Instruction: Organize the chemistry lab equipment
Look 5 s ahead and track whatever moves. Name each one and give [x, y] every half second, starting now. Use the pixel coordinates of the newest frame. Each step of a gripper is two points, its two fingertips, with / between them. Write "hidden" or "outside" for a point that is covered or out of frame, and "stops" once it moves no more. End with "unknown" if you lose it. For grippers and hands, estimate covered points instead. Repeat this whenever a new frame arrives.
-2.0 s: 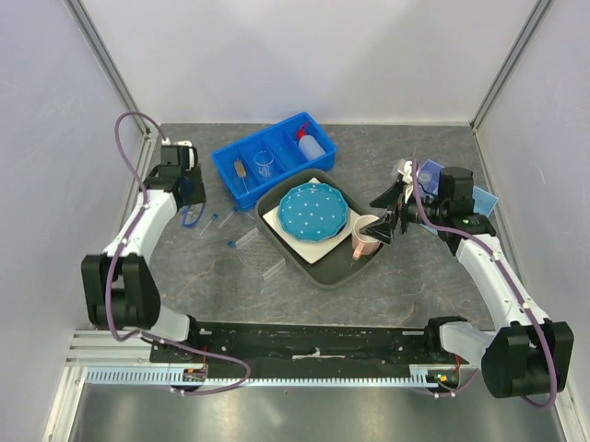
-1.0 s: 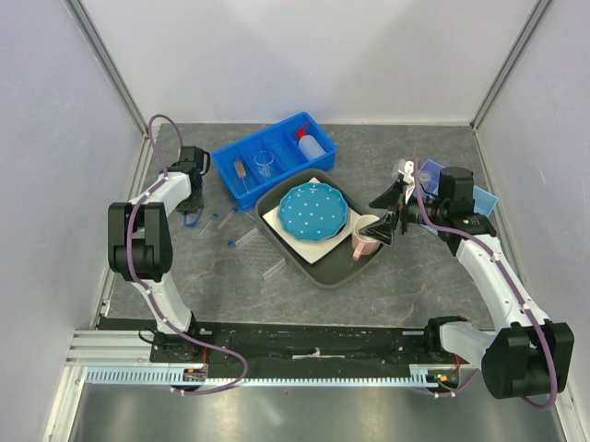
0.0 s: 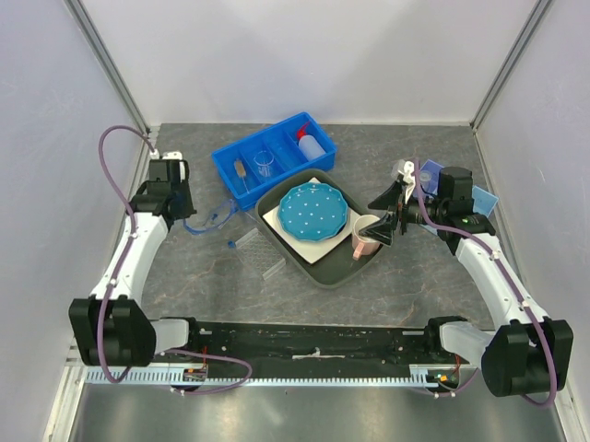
blue safety glasses: [210, 217] [249, 234] [269, 233] [281, 221] [284, 217] [293, 214] [298, 211] [299, 210] [316, 203] [443, 170] [479, 187]
robot's left gripper: [184, 210]/[184, 210] [230, 228]/[230, 228] [248, 233]/[248, 233] [268, 234]/[268, 234] [286, 229]/[286, 229] [296, 223]/[296, 223] [295, 222]/[295, 222] [295, 221]/[296, 221] [276, 217]/[296, 206] [220, 196]/[251, 198] [216, 220]/[247, 228]
robot's right gripper: [360, 231]/[368, 206] [336, 249]/[337, 225] [298, 258]/[304, 241] [286, 235]/[295, 223] [291, 226]/[302, 216] [293, 201]/[305, 189] [301, 194]/[305, 189] [300, 192]/[300, 192] [314, 183]/[314, 183] [449, 142]/[449, 142] [502, 182]/[502, 182]

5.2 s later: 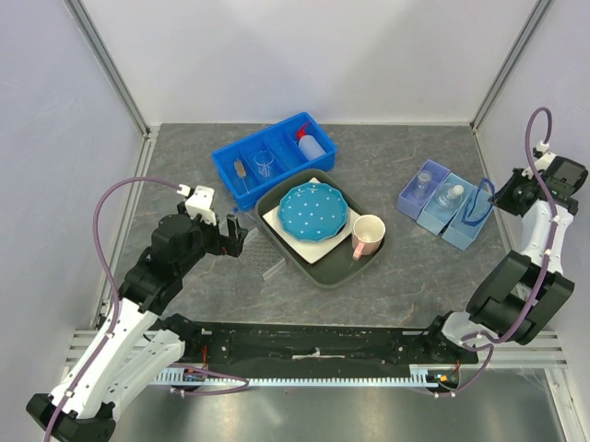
blue safety glasses: [479, 203] [478, 211] [470, 217] stops
robot's left gripper: [215, 220]/[246, 229] [216, 220]/[247, 229] [217, 220]/[247, 230] [212, 219]/[243, 227] [207, 224]/[238, 227] [210, 226]/[239, 227] [212, 229]/[240, 229] [217, 231]/[244, 230] [223, 233]/[249, 229] [215, 214]/[241, 213] [218, 213]/[230, 215]
robot's right gripper: [492, 199]/[492, 199] [494, 208]/[494, 208] [482, 210]/[492, 214] [463, 184]/[491, 182] [409, 206]/[431, 193] [400, 216]/[417, 201] [399, 216]/[417, 201] [402, 215]/[423, 201] [406, 212]/[429, 200] [405, 210]/[427, 197] [381, 204]/[397, 187]

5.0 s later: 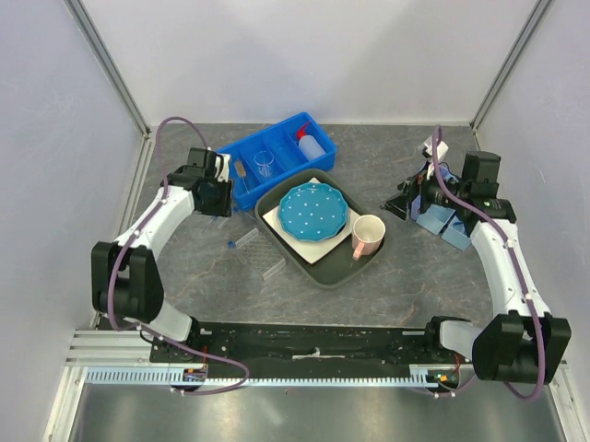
blue-capped test tube: [208, 225] [208, 225] [208, 225] [208, 225] [208, 225] [208, 225] [208, 224] [205, 219] [219, 206] [264, 227] [295, 242]
robot's left gripper: [218, 213]/[230, 214] [215, 217]/[223, 219] [215, 217]/[223, 219] [223, 220]/[230, 222] [216, 220]/[223, 222] [202, 220]/[209, 221] [201, 224]/[208, 225] [199, 226]/[199, 226] [221, 211]/[221, 211] [281, 246]/[281, 246] [291, 252]/[291, 252]
robot's right gripper: [381, 204]/[398, 186] [377, 210]/[391, 194] [376, 214]/[388, 198] [376, 216]/[388, 200] [376, 217]/[388, 201] [376, 219]/[388, 202] [376, 220]/[388, 204] [376, 222]/[387, 205] [368, 227]/[372, 203] [310, 233]/[310, 208] [295, 239]/[298, 227]

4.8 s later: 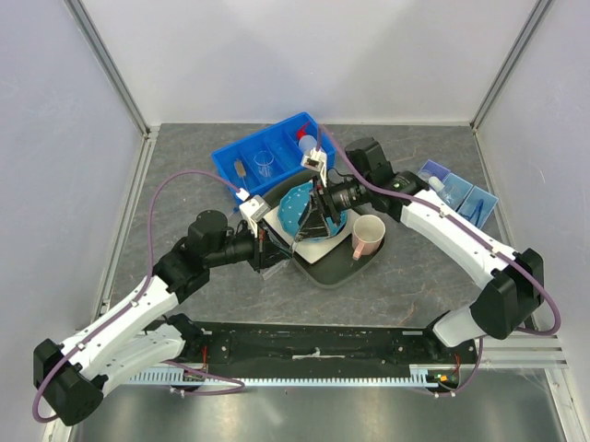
blue-capped test tube: [295, 242] [294, 242] [290, 242] [273, 230] [256, 234] [251, 232] [253, 232] stops
robot's left gripper: [291, 252]/[291, 252] [292, 252]/[292, 252] [273, 243]/[290, 254] [178, 207]/[208, 200] [185, 237]/[213, 229] [185, 235]/[213, 227] [187, 235]/[214, 227] [187, 235]/[214, 227] [187, 235]/[214, 227] [191, 237]/[217, 229] [200, 227]/[221, 221]
robot's right gripper: [295, 237]/[299, 223] [291, 242]/[293, 237] [287, 238]/[287, 237] [275, 217]/[275, 215] [242, 234]/[242, 232] [246, 224]/[246, 222] [248, 222]/[249, 220] [251, 225]/[252, 223] [252, 230]/[254, 224] [247, 224]/[253, 204] [289, 218]/[294, 187]

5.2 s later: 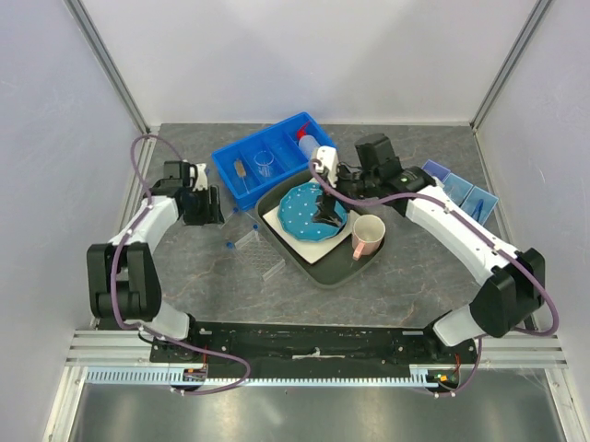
blue-capped test tube: [228, 217] [228, 217] [226, 215] [223, 208] [219, 201] [266, 223] [285, 235] [286, 238] [286, 239] [278, 241] [263, 245]
robot's left gripper: [205, 223]/[224, 221] [212, 225]/[225, 229] [216, 224]/[224, 226] [221, 224]/[221, 224] [215, 215]/[215, 215] [274, 239]/[274, 239] [284, 245]/[284, 245] [285, 248]/[285, 248] [286, 249]/[286, 249] [252, 231]/[273, 246] [188, 223]/[222, 224]
robot's right gripper: [312, 219]/[319, 189] [335, 223]/[342, 198] [334, 224]/[341, 198] [335, 225]/[342, 199] [337, 228]/[344, 202] [300, 223]/[300, 197] [293, 245]/[295, 228] [283, 242]/[284, 235] [283, 238]/[284, 236] [282, 227]/[282, 225] [261, 242]/[261, 239]

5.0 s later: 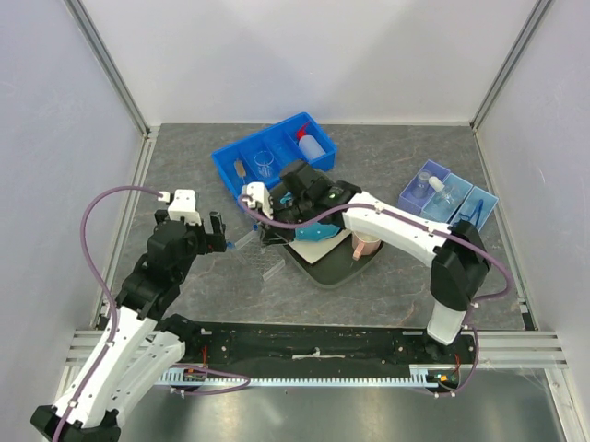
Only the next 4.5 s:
robot's left gripper: [188, 223]/[222, 224] [170, 226]/[205, 222] [169, 227]/[204, 222] [169, 227]/[203, 222] [171, 226]/[206, 222] [202, 234]/[231, 228] [218, 255]/[230, 245] [221, 248]/[231, 240] [225, 248]/[234, 242] [226, 249]/[229, 246]
robot's right gripper: [262, 242]/[262, 238] [255, 233]/[255, 230] [258, 235]/[259, 231] [261, 241]/[261, 236] [262, 244]/[265, 230] [276, 238]/[278, 212] [310, 233]/[315, 208] [328, 231]/[334, 207] stops

